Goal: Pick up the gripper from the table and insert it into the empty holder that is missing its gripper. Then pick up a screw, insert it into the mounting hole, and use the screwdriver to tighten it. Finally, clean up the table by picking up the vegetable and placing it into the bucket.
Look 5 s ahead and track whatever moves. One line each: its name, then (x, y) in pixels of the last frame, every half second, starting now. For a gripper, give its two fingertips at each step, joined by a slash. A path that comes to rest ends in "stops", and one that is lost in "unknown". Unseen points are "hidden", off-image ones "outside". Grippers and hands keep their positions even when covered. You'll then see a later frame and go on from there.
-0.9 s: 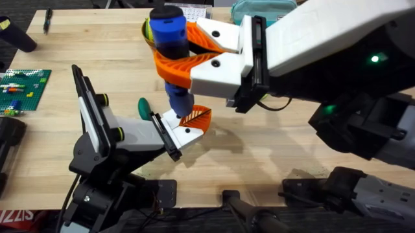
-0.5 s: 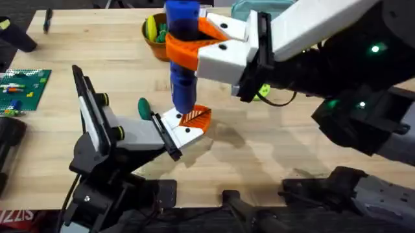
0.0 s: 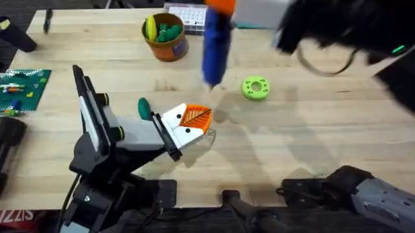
blue electric screwdriver: (217, 34) (256, 58) (295, 83) (326, 103) (326, 106) stops
robot's right gripper: outside (299, 16)/(300, 16) (329, 66)/(331, 66) (321, 86)/(323, 86) (315, 89)/(328, 88) (307, 93)/(337, 89) (307, 92)/(336, 80) (319, 84)/(349, 76) (304, 95)/(329, 89) (303, 98)/(330, 94) (304, 99)/(330, 95)

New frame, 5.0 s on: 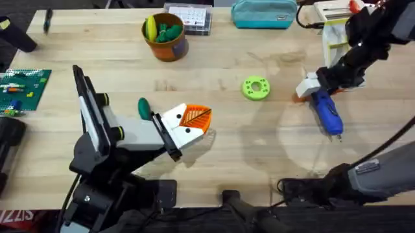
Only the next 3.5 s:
blue electric screwdriver: (326, 106) (326, 106) (326, 106) (326, 106) (324, 106) (323, 105) (337, 78) (342, 60)
robot's right gripper: (304, 99)/(330, 95) (310, 90)/(340, 86) (303, 101)/(331, 98) (304, 94)/(330, 91) (308, 96)/(326, 94) (317, 96)/(317, 96) (338, 63)/(338, 63) (339, 40)/(339, 40)

